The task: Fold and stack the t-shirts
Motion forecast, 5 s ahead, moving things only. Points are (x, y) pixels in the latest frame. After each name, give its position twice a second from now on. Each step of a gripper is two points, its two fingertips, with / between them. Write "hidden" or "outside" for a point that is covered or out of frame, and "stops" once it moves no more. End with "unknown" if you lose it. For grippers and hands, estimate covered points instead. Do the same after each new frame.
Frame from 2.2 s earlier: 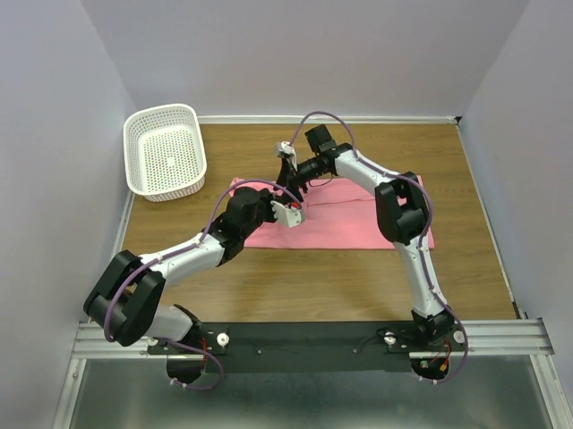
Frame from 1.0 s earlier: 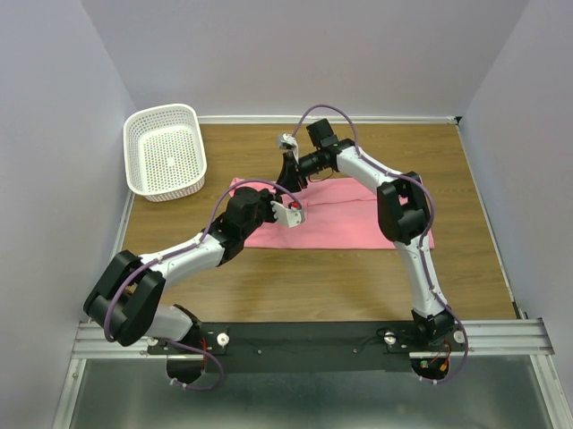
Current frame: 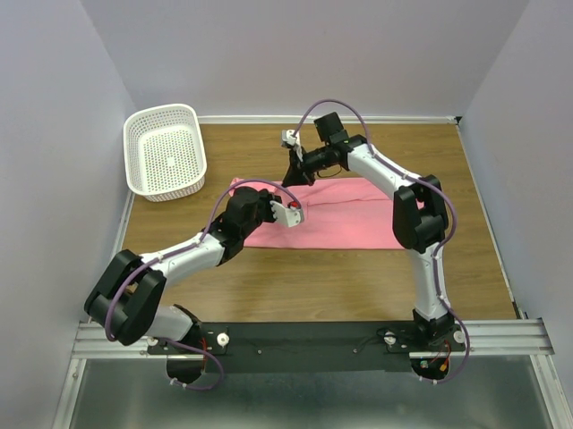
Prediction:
robot's right gripper: (282, 186)/(282, 186) (285, 186)/(285, 186) (289, 191)/(293, 179) (288, 205)/(292, 196) (287, 208)/(290, 201) (287, 206)/(288, 203) (287, 203)/(287, 203) (288, 196)/(288, 196) (290, 195)/(290, 195) (294, 203)/(295, 199) (295, 203)/(295, 203)

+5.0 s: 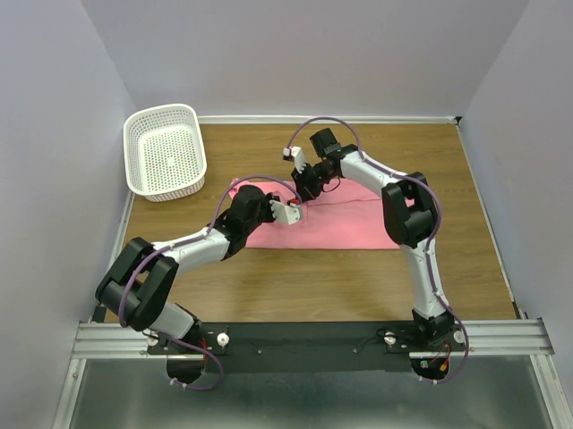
robot's left gripper: (263, 194)/(263, 194) (263, 194)/(263, 194) (263, 193)/(263, 193) (263, 193)/(263, 193) (264, 195)/(264, 195) (264, 195)/(264, 195) (264, 191)/(264, 191) (265, 185)/(265, 185) (241, 159)/(257, 173) (227, 244)/(243, 234) (230, 235)/(238, 226)
robot's right gripper: (295, 203)/(295, 203) (298, 198)/(298, 198) (300, 194)/(300, 194) (299, 196)/(301, 193) (300, 200)/(300, 199) (300, 197)/(300, 197) (310, 194)/(310, 194) (313, 193)/(313, 193) (326, 197)/(332, 189) (364, 212)/(374, 201) (365, 217)/(375, 206)

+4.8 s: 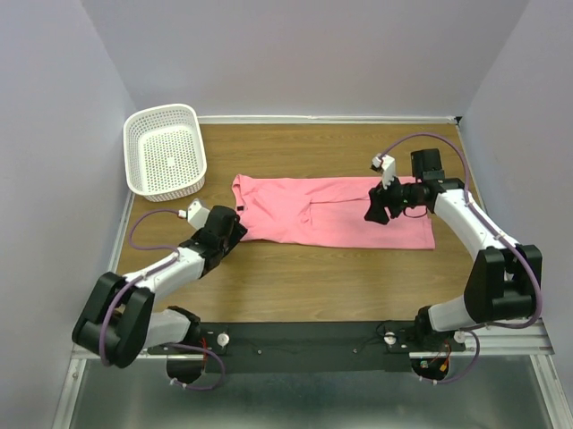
pink t-shirt: (334, 212) (327, 213) (319, 214) (319, 214) (319, 214) (321, 210) (335, 202) (360, 197) (367, 197) (367, 197) (359, 212)
robot's left gripper: (229, 239)/(242, 226) (220, 226)/(220, 226) (202, 230)/(217, 214) (208, 207)/(227, 204) (210, 209)/(230, 207) (210, 209)/(230, 207) (211, 209)/(231, 207) (242, 221)/(256, 217) (326, 233)/(341, 228) (352, 233)/(354, 231) (338, 242)/(338, 242)
robot's right gripper: (365, 217)/(374, 206) (369, 217)/(379, 204) (362, 213)/(375, 196) (318, 188)/(327, 173) (262, 189)/(273, 177) (262, 188)/(264, 186) (295, 162)/(295, 162) (352, 151)/(373, 151) (370, 180)/(390, 166) (381, 184)/(403, 171) (383, 183)/(405, 171)

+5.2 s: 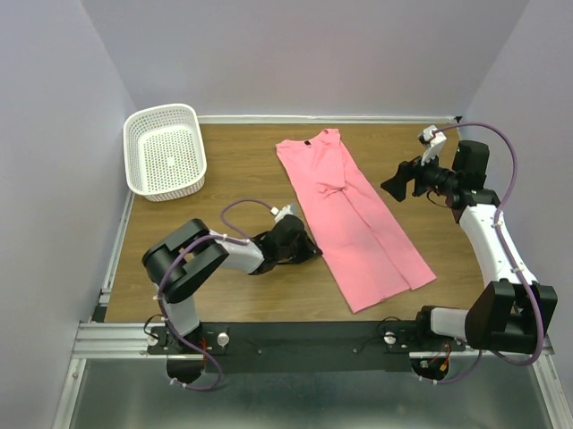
pink t-shirt: (353, 222) (348, 225) (348, 225) (348, 225) (348, 225) (329, 213) stops
robot's left gripper: (321, 251)/(321, 251) (269, 208)/(284, 203) (274, 175)/(284, 172) (273, 159)/(278, 156) (274, 153)/(274, 153) (250, 147)/(250, 147) (248, 130)/(263, 129) (321, 272)/(330, 288) (340, 284)/(348, 298) (347, 285)/(349, 289) (344, 284)/(344, 284)
robot's right gripper: (382, 184)/(403, 172) (374, 199)/(389, 188) (372, 203)/(386, 191) (372, 202)/(386, 190) (373, 202)/(387, 190) (373, 203)/(387, 190) (381, 231)/(387, 203) (394, 273)/(386, 251) (400, 274)/(393, 255) stops

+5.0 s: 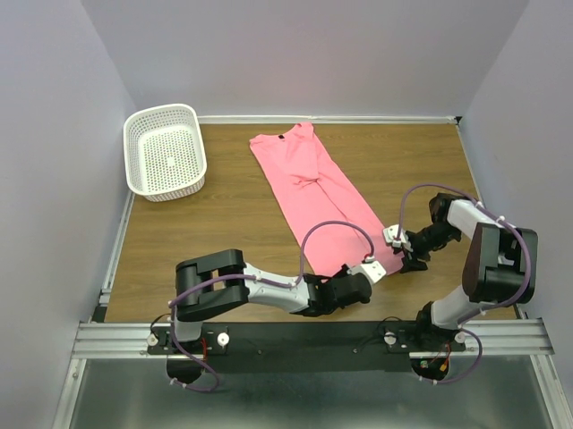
pink t-shirt: (327, 212) (323, 212) (318, 198) (314, 185) stops
robot's left gripper: (345, 284)/(345, 284) (344, 288)/(344, 288) (333, 264)/(333, 264) (302, 195)/(302, 195) (290, 184)/(290, 184) (293, 182)/(293, 182) (279, 174)/(288, 179) (290, 165)/(304, 180) (302, 225)/(308, 241) (306, 228)/(306, 228) (307, 230)/(307, 230)
robot's right gripper: (400, 272)/(394, 254) (394, 266)/(394, 265) (385, 234)/(385, 234) (343, 174)/(343, 174) (340, 165)/(340, 165) (343, 172)/(343, 172) (338, 160)/(342, 154) (350, 192)/(352, 175) (365, 214)/(360, 195) (363, 215)/(358, 196) (354, 205)/(354, 204)

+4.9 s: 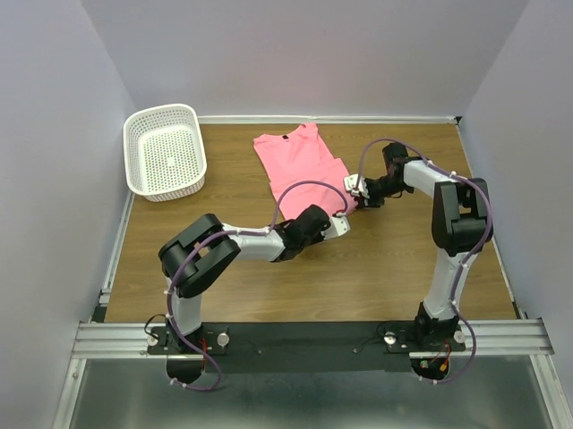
pink t-shirt: (310, 180) (331, 206) (332, 205) (327, 195) (321, 190) (317, 185) (316, 184) (316, 184) (320, 185) (411, 183) (426, 183)
robot's left gripper: (306, 229)/(306, 229) (329, 265)/(329, 265) (329, 256)/(329, 256) (297, 185)/(297, 185) (286, 179)/(286, 179) (285, 171)/(285, 171) (236, 143)/(262, 152) (233, 167)/(258, 175) (223, 183)/(249, 193) stops
robot's right gripper: (355, 207)/(354, 202) (380, 238)/(380, 238) (383, 224)/(383, 224) (347, 166)/(347, 166) (333, 155)/(333, 155) (334, 155)/(334, 155) (327, 150)/(341, 142) (342, 174)/(358, 171) (349, 186)/(349, 186) (440, 189)/(443, 189) (450, 171)/(475, 164)

